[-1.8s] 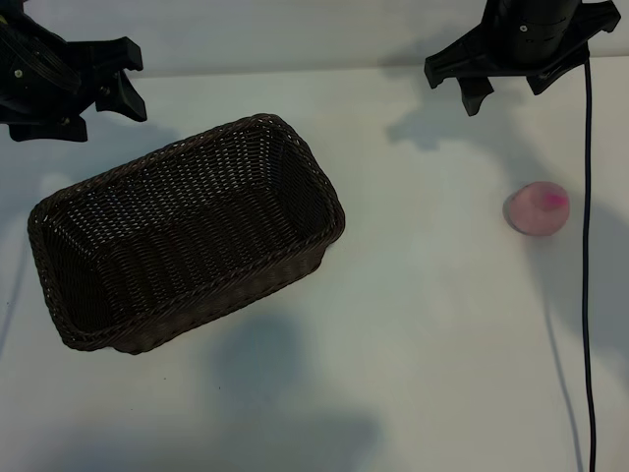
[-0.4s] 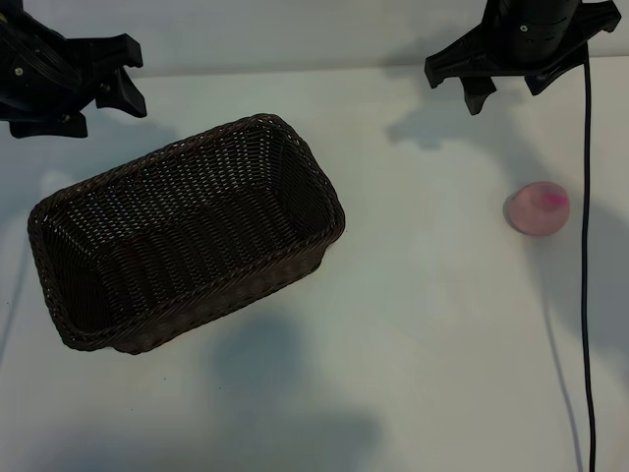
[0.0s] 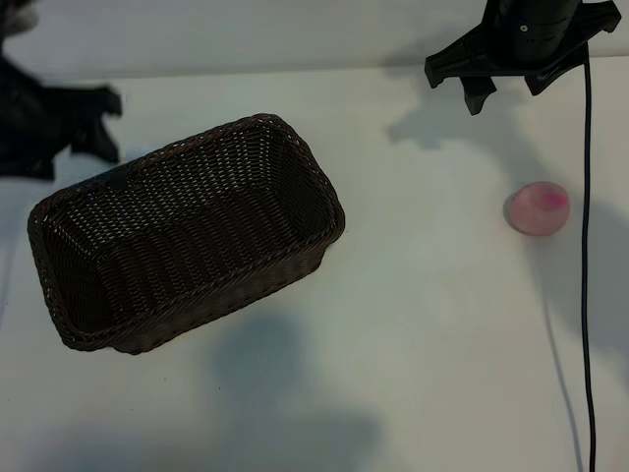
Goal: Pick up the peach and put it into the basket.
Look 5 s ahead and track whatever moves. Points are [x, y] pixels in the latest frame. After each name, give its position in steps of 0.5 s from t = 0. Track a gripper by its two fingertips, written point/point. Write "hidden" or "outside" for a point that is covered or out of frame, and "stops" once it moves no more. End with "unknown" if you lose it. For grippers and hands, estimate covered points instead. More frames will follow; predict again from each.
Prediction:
dark brown wicker basket: [187, 233] [187, 233] [187, 233] [187, 233] [201, 227] [222, 214] [244, 195] [263, 153] [295, 149] [322, 167] [325, 175]
robot's left gripper: [59, 167]/[112, 154] outside/[29, 263] [14, 291]/[68, 268] [60, 299]/[107, 278] [87, 295]/[98, 290] [107, 282]/[115, 278] [128, 253]/[136, 249] [136, 170]/[144, 168] [196, 164]/[203, 162] [215, 185]/[222, 183] [217, 188]/[225, 186]

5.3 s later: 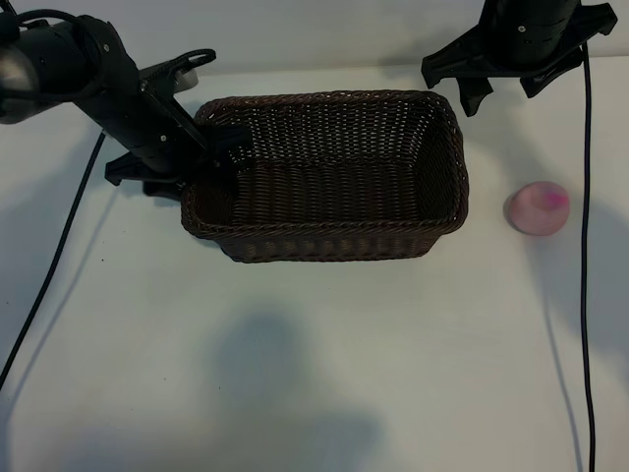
pink peach: [539, 208] [539, 208] [539, 208] [539, 208] [539, 208] [539, 208] [539, 208] [540, 208] [551, 169] [521, 127] [467, 127]
robot's left gripper: [202, 200]/[239, 191] [154, 150]/[201, 142] [84, 115]/[136, 105] [106, 112]/[156, 99] [114, 107]/[163, 93] stops
robot's right gripper: [471, 108]/[522, 93] [470, 108]/[522, 93] [470, 108]/[522, 93] [470, 109]/[522, 93] [471, 108]/[523, 93] [547, 138]/[601, 130] [526, 206]/[574, 203] [539, 205]/[550, 205] [560, 161]/[564, 160] [570, 94]/[574, 94] [428, 109]/[432, 108]

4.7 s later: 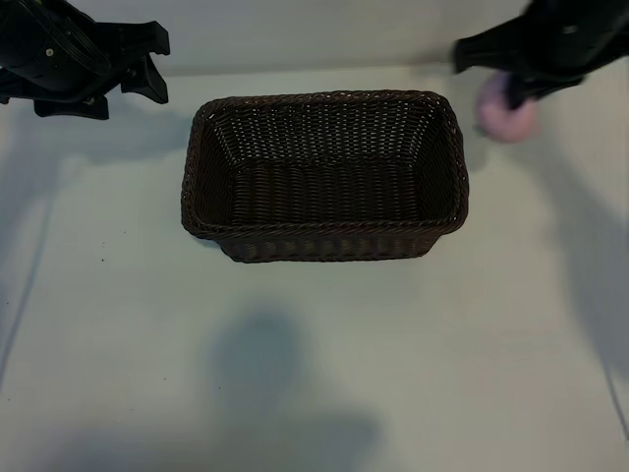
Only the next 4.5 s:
pink peach: [507, 108] [436, 142] [380, 172] [373, 189] [365, 205] [363, 210] stops
robot's right gripper: [513, 100]/[517, 100] [402, 108]/[406, 107] [375, 178]/[379, 178] [358, 176]/[380, 171] [340, 115]/[387, 101] [407, 59]/[455, 48] [512, 60]/[562, 54] [489, 89]/[537, 84] [483, 91]/[531, 85] [483, 91]/[531, 85]

